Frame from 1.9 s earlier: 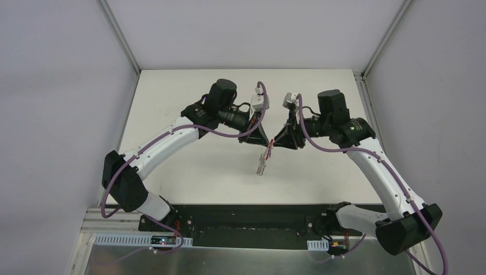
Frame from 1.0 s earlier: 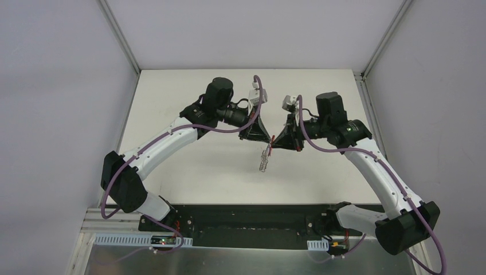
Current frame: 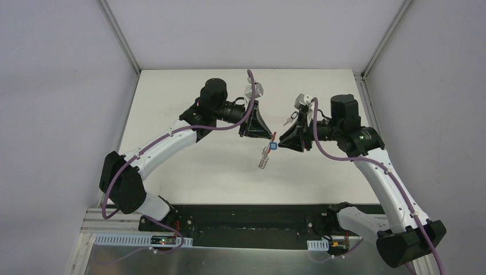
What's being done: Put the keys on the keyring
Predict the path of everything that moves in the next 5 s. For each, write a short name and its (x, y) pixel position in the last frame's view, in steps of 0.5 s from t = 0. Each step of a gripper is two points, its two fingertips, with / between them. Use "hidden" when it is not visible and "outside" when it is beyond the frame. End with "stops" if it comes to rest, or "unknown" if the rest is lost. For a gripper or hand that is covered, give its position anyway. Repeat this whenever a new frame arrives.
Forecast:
key with red tag: (273, 140) (274, 139) (275, 137) (274, 136) (273, 137) (274, 137) (272, 140) (270, 144) (268, 148) stops
robot's left gripper: (273, 134)/(273, 135) (274, 133)/(274, 134) (275, 130)/(275, 131) (276, 127)/(276, 128) (276, 129)/(276, 130) (276, 129)/(276, 130) (273, 130)/(273, 134) (269, 137)/(269, 145) (270, 140)/(270, 142) stops
robot's right gripper: (278, 144)/(280, 139) (273, 147)/(274, 142) (271, 146)/(271, 146) (272, 148)/(274, 141) (276, 137)/(277, 130) (275, 135)/(275, 134) (272, 139)/(272, 139) (269, 145)/(269, 145) (269, 144)/(269, 144) (271, 146)/(272, 143) (276, 144)/(277, 139)

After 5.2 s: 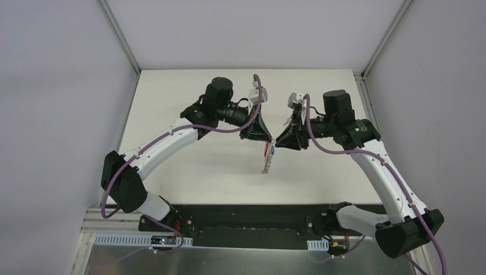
key with red tag: (267, 149) (273, 143) (273, 142) (277, 138) (278, 146) (276, 145) (274, 144) stops

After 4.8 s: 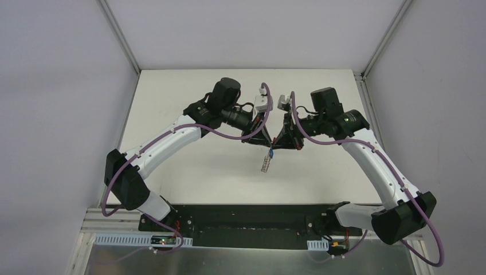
key with blue tag: (271, 153) (271, 153) (274, 148) (279, 144) (277, 145) (275, 146) (273, 148) (273, 149) (273, 149) (275, 147) (276, 142)
robot's left gripper: (273, 141)/(273, 144) (273, 142)/(273, 143) (274, 137)/(274, 138) (278, 133)/(278, 134) (277, 132)/(277, 133) (277, 133)/(277, 134) (274, 129)/(275, 134) (273, 135)/(273, 139) (275, 137)/(275, 138) (276, 134)/(276, 135) (279, 129)/(279, 130)
robot's right gripper: (272, 146)/(272, 146) (272, 147)/(272, 146) (278, 147)/(280, 138) (277, 141)/(278, 137) (278, 139)/(278, 137) (277, 139)/(277, 138) (273, 142)/(273, 141) (273, 142)/(273, 142) (273, 143)/(273, 143) (277, 146)/(278, 141) (278, 146)/(279, 140)

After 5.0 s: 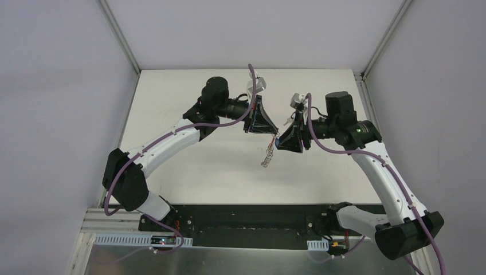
robot's left gripper: (279, 129)/(279, 130) (278, 128)/(278, 129) (278, 125)/(278, 126) (278, 126)/(278, 127) (278, 125)/(278, 126) (278, 125)/(278, 126) (278, 125)/(278, 126) (274, 129)/(274, 130) (269, 134)/(269, 137) (273, 132)/(273, 139) (273, 136)/(273, 141)
robot's right gripper: (277, 146)/(279, 140) (276, 144)/(276, 143) (276, 143)/(276, 143) (274, 143)/(275, 143) (277, 139)/(279, 132) (277, 135)/(278, 131) (276, 134)/(276, 133) (276, 137)/(276, 136) (274, 141)/(274, 141) stops

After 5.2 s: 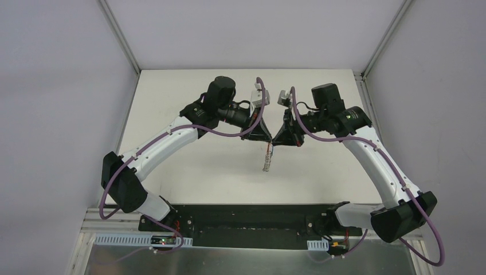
key with red tag: (268, 150) (267, 148) (267, 149) (273, 149) (279, 149) (279, 142) (275, 143) (274, 144) (273, 145) (271, 148) (270, 152)
robot's left gripper: (273, 137)/(273, 139) (274, 137)/(274, 138) (276, 137)/(276, 138) (276, 136)/(276, 136) (277, 133)/(277, 134) (278, 130)/(278, 131) (278, 130)/(278, 131) (278, 130)/(278, 131) (275, 130)/(275, 132) (269, 133)/(269, 140) (272, 138)/(272, 142)

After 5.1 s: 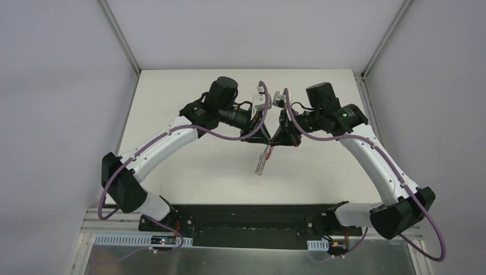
metal keyring holder with rings: (262, 160) (263, 159) (266, 153) (268, 157) (268, 153) (268, 151) (273, 151) (272, 153) (270, 153) (269, 150) (265, 153)
key with red tag: (270, 153) (269, 149) (273, 138) (273, 144) (275, 145) (276, 145) (272, 142) (271, 141) (274, 138) (275, 135) (270, 144)
key with blue tag: (270, 150) (270, 150) (271, 146) (273, 146) (273, 145) (274, 144) (276, 142) (277, 143) (276, 141) (274, 142) (271, 146)
robot's left gripper: (272, 138)/(272, 141) (272, 139)/(272, 140) (273, 134)/(273, 135) (275, 133)/(275, 134) (276, 132)/(276, 133) (277, 130)/(277, 131) (277, 129)/(277, 130) (277, 127)/(277, 128) (277, 127)/(277, 128) (277, 127)/(277, 128) (272, 131)/(272, 134)
robot's right gripper: (271, 143)/(271, 143) (271, 144)/(271, 143) (275, 144)/(276, 139) (274, 141)/(275, 141) (274, 141)/(274, 141) (277, 141)/(277, 139) (278, 138)/(279, 133) (276, 136)/(276, 133) (276, 136)/(276, 133) (275, 134)/(275, 133) (272, 140)/(272, 140)

